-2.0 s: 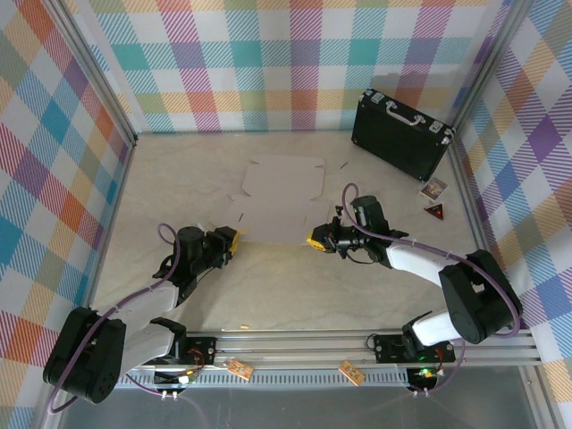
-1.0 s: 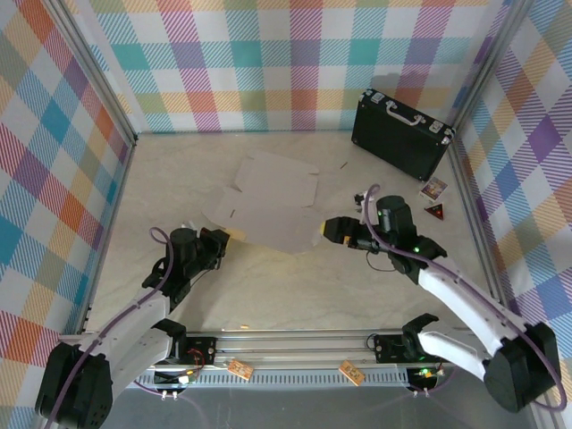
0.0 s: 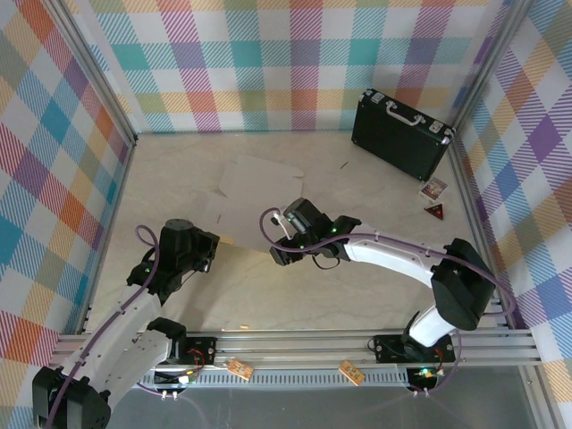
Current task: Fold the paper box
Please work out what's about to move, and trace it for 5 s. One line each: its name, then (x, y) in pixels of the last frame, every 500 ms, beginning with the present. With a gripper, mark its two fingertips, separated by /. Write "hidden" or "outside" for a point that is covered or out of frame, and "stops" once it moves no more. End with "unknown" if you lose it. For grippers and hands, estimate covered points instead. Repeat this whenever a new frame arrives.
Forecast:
flat paper box: (254, 208) (256, 209) (255, 209) (254, 210) (251, 215) (248, 220) (247, 222) (247, 222) (246, 222) stops
robot's left gripper: (218, 240)/(218, 240) (219, 241)/(219, 241) (218, 241)/(218, 241) (217, 240)/(217, 240) (217, 243)/(217, 243) (198, 262)/(214, 236) (195, 264)/(217, 249) (202, 265)/(211, 260) (206, 262)/(207, 262) (208, 264)/(208, 264) (211, 264)/(211, 264)
robot's right gripper: (275, 253)/(288, 244) (270, 269)/(282, 255) (278, 271)/(284, 259) (282, 259)/(282, 259) (282, 263)/(282, 263) (276, 272)/(293, 244) (276, 258)/(296, 242) (288, 248)/(301, 242) (302, 257)/(313, 252) (273, 256)/(282, 234) (264, 277)/(263, 265)

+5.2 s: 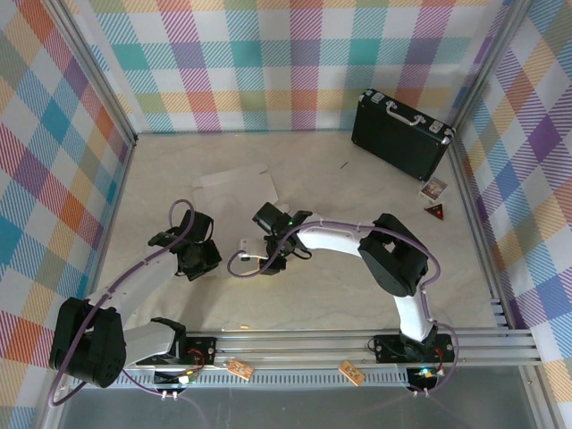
flat paper box: (242, 222) (253, 217) (290, 215) (292, 215) (292, 214) (292, 214) (291, 214) (300, 217) (309, 218) (313, 215) (316, 219)
robot's left gripper: (211, 264)/(211, 264) (193, 267)/(217, 251) (192, 263)/(215, 245) (211, 222)/(234, 209) (203, 235)/(224, 230) (184, 254)/(206, 242) (226, 246)/(237, 241) (252, 244)/(253, 243) stops
robot's right gripper: (261, 271)/(261, 264) (257, 257)/(257, 257) (271, 251)/(271, 251) (272, 249)/(272, 249) (272, 248)/(272, 248) (273, 248)/(273, 248) (272, 248)/(273, 247) (273, 248)/(274, 248) (280, 247)/(290, 242) (282, 245)/(290, 240) (274, 249)/(286, 239)

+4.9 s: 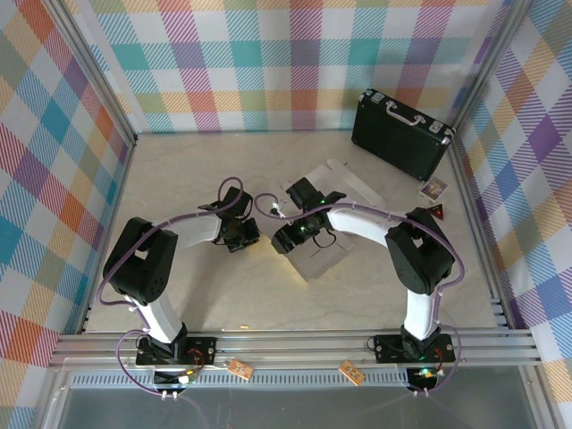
flat paper box: (316, 219) (315, 219) (301, 215) (290, 219) (283, 222) (285, 222) (265, 223) (252, 225) (248, 229) (245, 233) (245, 233)
robot's left gripper: (253, 242)/(253, 241) (252, 242)/(253, 242) (239, 246)/(245, 242) (235, 244)/(248, 234) (243, 236)/(250, 228) (248, 231)/(248, 231) (236, 233)/(236, 233) (222, 238)/(222, 238) (218, 241)/(218, 241) (216, 243)/(216, 243) (207, 251)/(217, 237)
robot's right gripper: (276, 248)/(289, 238) (278, 256)/(285, 249) (279, 249)/(280, 249) (270, 241)/(270, 241) (263, 243)/(263, 243) (264, 245)/(264, 245) (271, 236)/(281, 231) (255, 258)/(265, 243) (243, 269)/(251, 252) (247, 260)/(247, 260) (250, 260)/(250, 259)

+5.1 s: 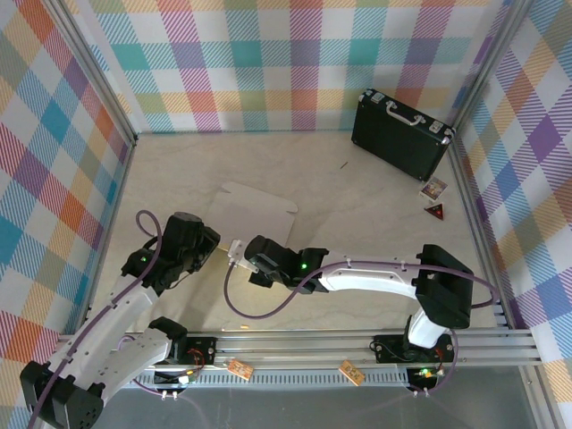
flat paper box: (246, 232) (247, 231) (250, 230) (249, 231) (250, 232) (256, 233) (254, 234) (253, 236) (256, 239) (267, 234) (280, 233)
robot's left gripper: (204, 251)/(213, 238) (197, 250)/(202, 243) (197, 250)/(206, 237) (198, 245)/(208, 230) (202, 243)/(206, 238) (208, 240)/(208, 240) (209, 243)/(209, 243) (209, 245)/(209, 245) (209, 245)/(209, 245) (215, 246)/(215, 246) (214, 225)/(234, 210)
robot's right gripper: (251, 260)/(251, 259) (252, 260)/(252, 260) (254, 259)/(254, 259) (254, 260)/(254, 260) (254, 261)/(254, 261) (251, 267)/(254, 260) (237, 259)/(237, 258) (231, 257)/(232, 256) (237, 265)/(239, 258) (248, 268)/(251, 258) (260, 262)/(273, 238)

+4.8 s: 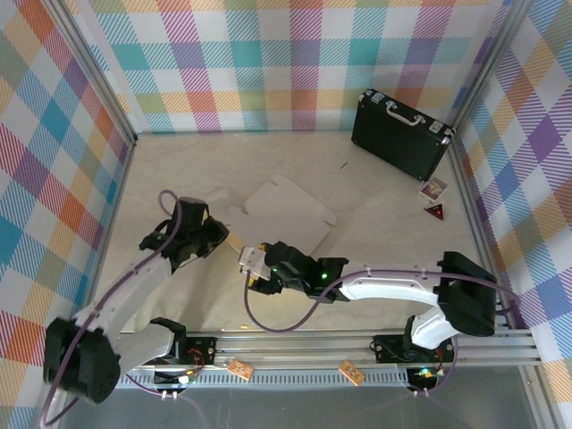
flat paper box: (274, 231) (285, 236) (285, 237) (286, 245) (291, 252) (292, 250) (295, 251) (298, 251) (299, 251) (297, 249) (294, 246)
robot's left gripper: (220, 235)/(223, 232) (205, 233)/(225, 217) (215, 248)/(234, 234) (229, 254)/(234, 251) (237, 255)/(237, 255) (236, 246)/(236, 245) (241, 247)/(241, 247) (243, 247)/(243, 247) (246, 248)/(246, 248) (244, 247)/(244, 247) (231, 231)/(243, 229)
robot's right gripper: (251, 276)/(259, 253) (274, 249)/(291, 232) (261, 267)/(272, 259) (245, 286)/(250, 280) (278, 270)/(288, 253) (306, 306)/(304, 280) (306, 296)/(304, 271) (305, 287)/(303, 264) (307, 270)/(308, 249) (304, 270)/(306, 250) (302, 268)/(305, 249)

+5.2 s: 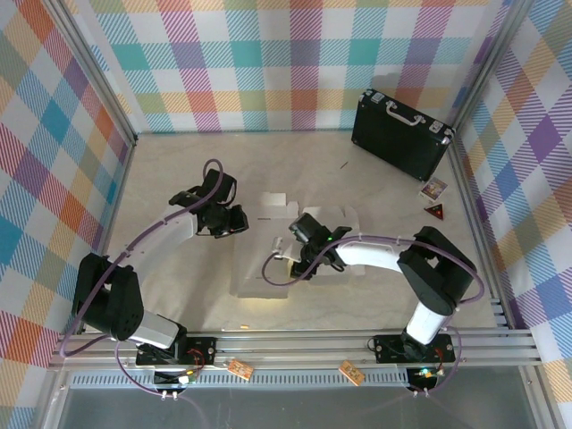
robot's left gripper: (239, 228)/(244, 227) (258, 244)/(259, 243) (260, 251)/(260, 251) stops
robot's right gripper: (294, 272)/(297, 253) (272, 274)/(280, 258) (299, 220)/(313, 211) (304, 218)/(319, 213) (300, 213)/(312, 209) (289, 231)/(298, 225) (292, 234)/(302, 232) (296, 230)/(302, 231) (309, 223)/(310, 224) (310, 225)/(311, 225) (305, 229)/(306, 230)

